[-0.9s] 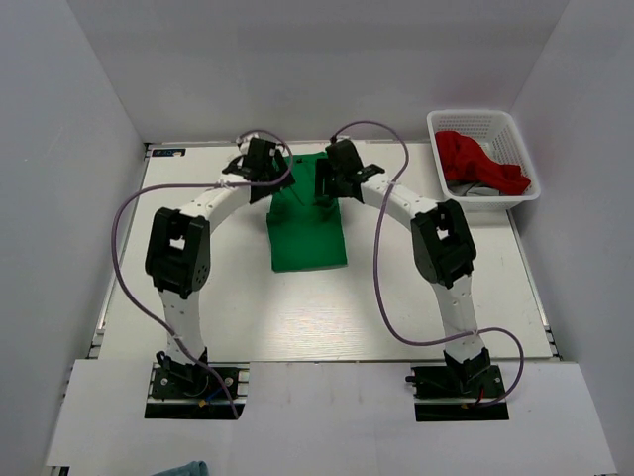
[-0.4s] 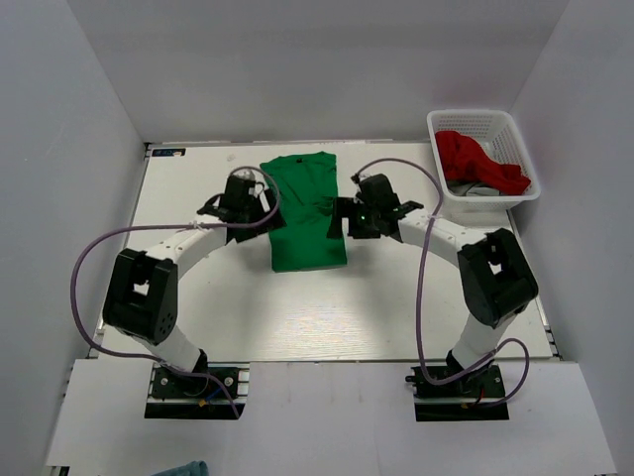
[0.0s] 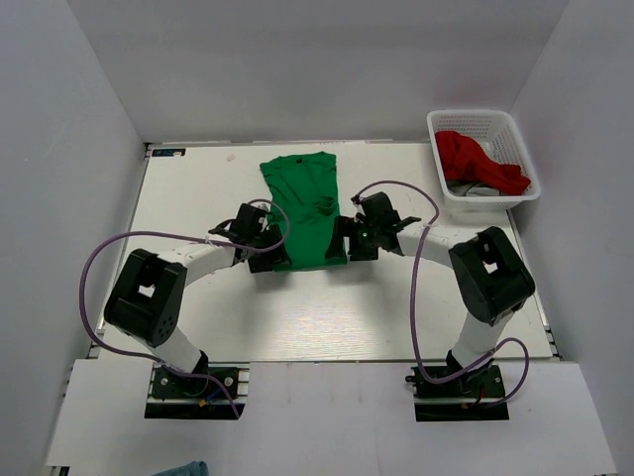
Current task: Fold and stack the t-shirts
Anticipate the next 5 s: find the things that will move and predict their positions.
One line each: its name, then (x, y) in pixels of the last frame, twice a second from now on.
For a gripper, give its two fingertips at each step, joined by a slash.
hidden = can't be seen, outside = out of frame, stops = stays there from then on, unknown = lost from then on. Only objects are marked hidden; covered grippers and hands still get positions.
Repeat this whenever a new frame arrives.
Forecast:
green t-shirt: (306, 212) (306, 212) (309, 242) (315, 265) (314, 257) (313, 251) (311, 250) (312, 243) stops
robot's left gripper: (272, 268)/(291, 262) (283, 267)/(283, 267) (290, 291)/(290, 291) (293, 295)/(293, 295) (292, 263)/(292, 263) (283, 234)/(283, 234) (279, 224)/(279, 224) (270, 215)/(285, 207) (274, 207)/(299, 194) (287, 225)/(309, 211) (286, 214)/(309, 202)
robot's right gripper: (327, 256)/(350, 258) (335, 262)/(335, 262) (340, 279)/(340, 279) (345, 293)/(345, 293) (340, 265)/(340, 265) (344, 234)/(344, 234) (340, 222)/(340, 222) (334, 206)/(344, 209) (324, 199)/(344, 204) (320, 253)/(336, 258) (325, 237)/(342, 238)

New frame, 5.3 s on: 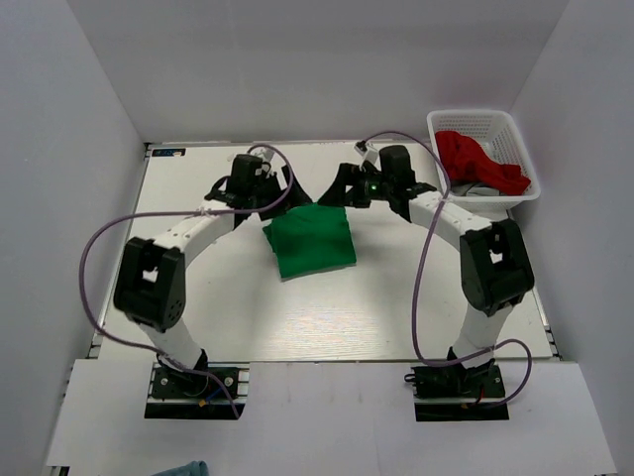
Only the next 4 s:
green t-shirt: (311, 239) (314, 241) (313, 240) (313, 240) (305, 231) (242, 209) (199, 192) (184, 185) (182, 184)
robot's left gripper: (287, 211)/(311, 201) (294, 265)/(316, 255) (276, 241)/(301, 232) (264, 255)/(285, 245) (280, 232)/(280, 232) (209, 202)/(209, 202) (162, 186)/(162, 186) (136, 173)/(164, 173) (168, 155)/(202, 147)
robot's right gripper: (319, 202)/(336, 203) (311, 198)/(327, 206) (321, 193)/(341, 196) (350, 231)/(373, 235) (358, 245)/(382, 250) (363, 249)/(388, 253) (361, 235)/(386, 241) (361, 233)/(385, 238) (368, 244)/(392, 248)

